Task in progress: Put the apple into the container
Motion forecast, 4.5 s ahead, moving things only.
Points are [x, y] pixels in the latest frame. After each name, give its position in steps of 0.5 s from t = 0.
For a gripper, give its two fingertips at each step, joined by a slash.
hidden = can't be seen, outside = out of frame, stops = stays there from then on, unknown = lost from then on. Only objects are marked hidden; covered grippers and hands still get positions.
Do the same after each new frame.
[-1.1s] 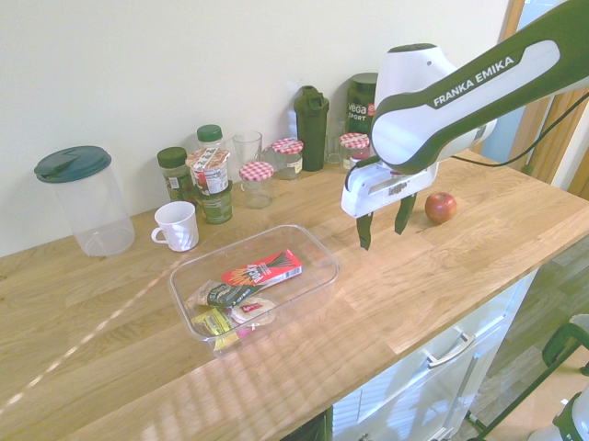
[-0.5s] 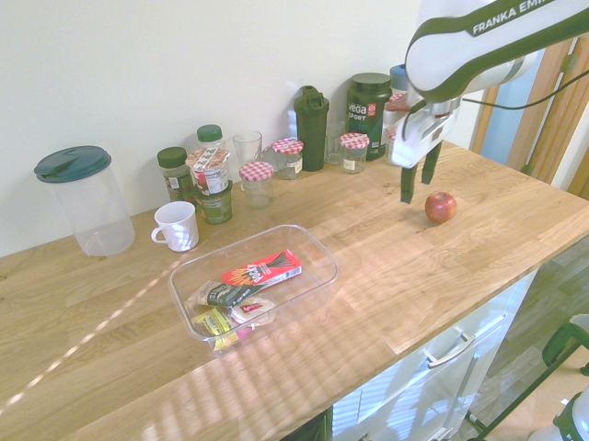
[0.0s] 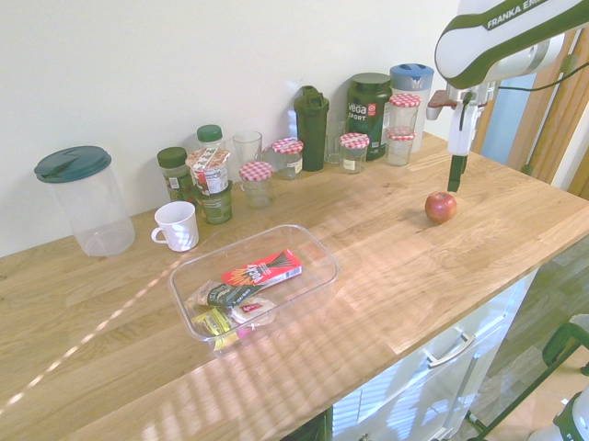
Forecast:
red apple: [441, 208] [441, 208] [441, 208] [443, 208] [430, 210] [371, 212] [311, 214] [280, 233] [280, 252] [280, 253]
robot gripper: [452, 191]/[460, 173] [438, 207]/[446, 189] [433, 220]/[442, 200] [434, 226]/[442, 207] [421, 228]/[430, 209] [358, 232]/[373, 209] [296, 237]/[316, 210] [264, 256]/[287, 228] [266, 273]/[288, 246] [265, 270]/[290, 242]

